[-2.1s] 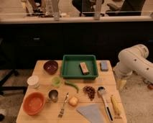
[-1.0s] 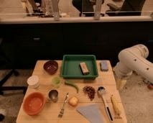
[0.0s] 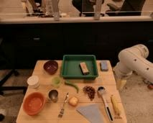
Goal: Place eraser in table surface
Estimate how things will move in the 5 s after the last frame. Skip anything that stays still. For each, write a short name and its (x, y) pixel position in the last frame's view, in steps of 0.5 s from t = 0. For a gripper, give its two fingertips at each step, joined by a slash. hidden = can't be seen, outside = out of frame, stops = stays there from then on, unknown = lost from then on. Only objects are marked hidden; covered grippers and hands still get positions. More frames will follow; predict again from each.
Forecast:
robot's right gripper: (117, 88)/(113, 71) (118, 88)/(113, 71) (114, 85)/(113, 68) (107, 81)/(107, 65) (103, 80)/(105, 65) (101, 79)/(106, 66) (101, 79)/(106, 66) (95, 78)/(102, 66) (91, 77)/(99, 66) (87, 77)/(96, 67) (86, 76)/(95, 67)

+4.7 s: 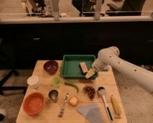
robot's right gripper: (86, 76)/(95, 67) (85, 75)/(94, 67) (84, 75)/(94, 67) (84, 75)/(94, 67) (83, 74)/(93, 67) (81, 74)/(91, 67) (79, 73)/(89, 67) (77, 73)/(87, 67) stops

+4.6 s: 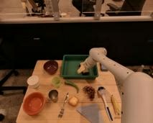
whiteboard eraser: (84, 68) (84, 68) (84, 68) (84, 68) (83, 68) (82, 69) (81, 68) (79, 67) (80, 66) (82, 65) (85, 65)
robot's right gripper: (78, 72)/(88, 67) (78, 73)/(87, 67) (79, 74)/(87, 68) (80, 74)/(87, 69) (82, 72)/(85, 70) (84, 72)/(84, 71) (83, 71)/(83, 71) (81, 69)/(81, 69) (81, 68)/(82, 67) (84, 67)/(85, 67) (87, 67)/(88, 67)

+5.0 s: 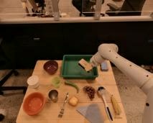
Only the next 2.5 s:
whiteboard eraser: (85, 65) (89, 67) (94, 68) (98, 70) (102, 73) (102, 73)
robot's right gripper: (87, 67)/(88, 67) (90, 68)/(91, 67) (94, 69)/(95, 69) (100, 72)/(101, 71) (103, 75)/(104, 74) (103, 76)/(104, 75)

